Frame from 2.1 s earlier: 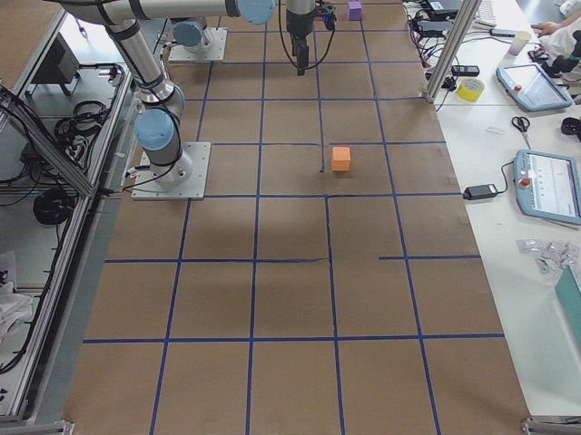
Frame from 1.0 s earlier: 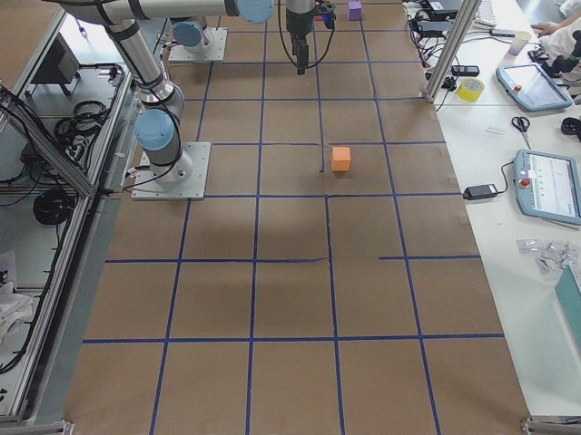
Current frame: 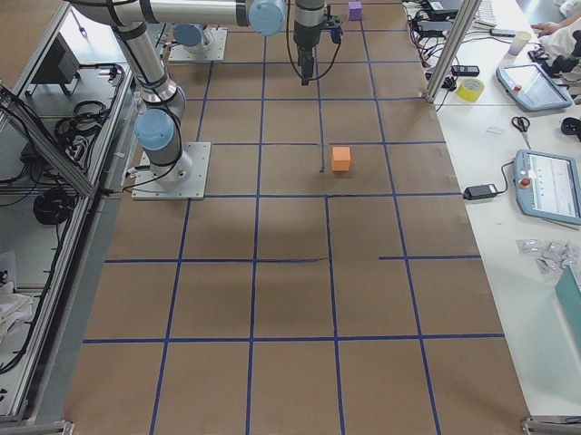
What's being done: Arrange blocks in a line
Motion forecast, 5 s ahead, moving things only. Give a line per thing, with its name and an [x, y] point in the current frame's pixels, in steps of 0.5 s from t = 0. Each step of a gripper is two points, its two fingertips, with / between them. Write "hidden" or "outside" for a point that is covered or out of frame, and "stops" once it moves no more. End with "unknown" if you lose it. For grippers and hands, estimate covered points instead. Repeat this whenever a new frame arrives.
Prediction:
orange block: [340, 159] [340, 159] [340, 159] [340, 159] [340, 159] [341, 155] [342, 149] [341, 125] [340, 98] [339, 81] [337, 82]
robot's right gripper: [302, 67]/[305, 85] [318, 90]/[324, 108] [341, 117]/[350, 135] [348, 139]/[352, 157] [346, 147]/[347, 165] [343, 152]/[344, 170] [343, 148]/[344, 160] [346, 100]/[346, 110] [342, 80]/[344, 89] [340, 80]/[342, 88] [337, 80]/[338, 89]

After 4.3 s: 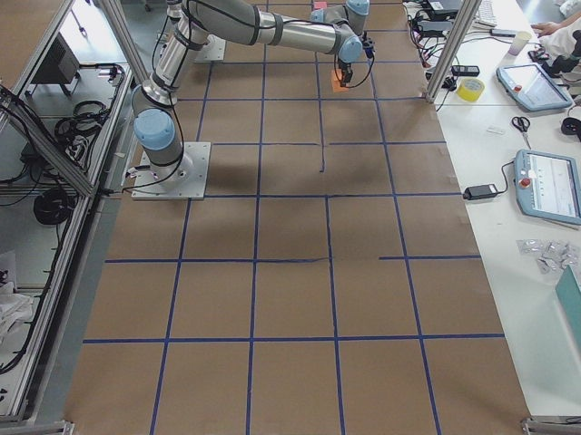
robot's left gripper: outside outside outside outside outside [317, 2]/[318, 12] [332, 20]/[333, 31] [340, 43]/[343, 54] [338, 65]/[340, 77] [335, 73]/[336, 86] [336, 75]/[337, 88]
robot's right gripper: [341, 78]/[343, 88] [338, 80]/[340, 89] [336, 77]/[338, 89] [343, 66]/[345, 80] [349, 65]/[352, 81] [319, 63]/[321, 80] [309, 65]/[310, 83] [310, 69]/[312, 87] [311, 71]/[313, 90] [310, 69]/[311, 88] [307, 64]/[309, 82]

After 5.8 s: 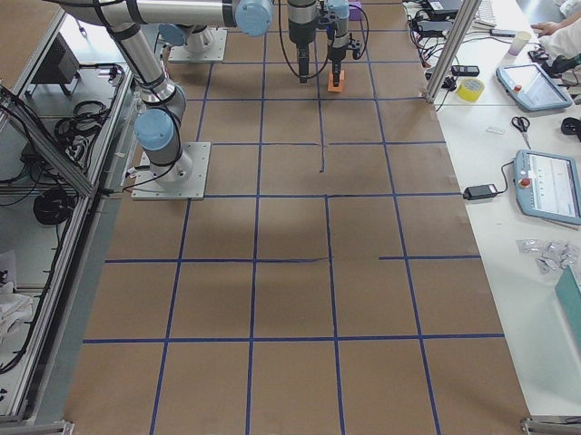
orange block: [336, 82] [342, 51] [346, 27] [345, 17] [342, 7] [339, 1] [339, 4] [339, 7] stops
robot's left gripper: [339, 76]/[338, 84] [344, 51]/[345, 59] [345, 23]/[348, 30] [343, 7]/[344, 13] outside/[339, 3] outside/[341, 4] [341, 1]/[341, 7] [339, 6]/[340, 12] stops

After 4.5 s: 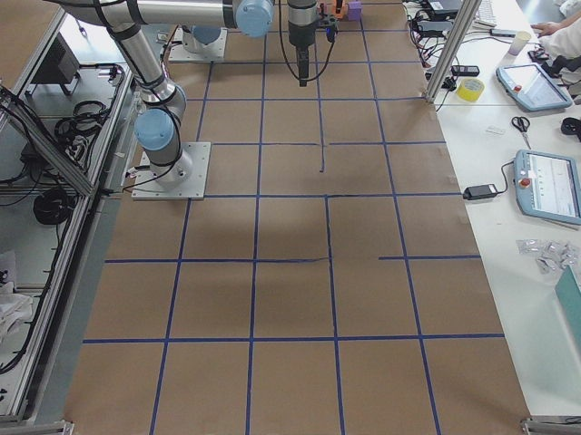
robot's left gripper: [339, 9]/[339, 15] [339, 10]/[339, 15] [337, 10]/[338, 17] [337, 5]/[338, 14] outside outside outside outside outside outside outside

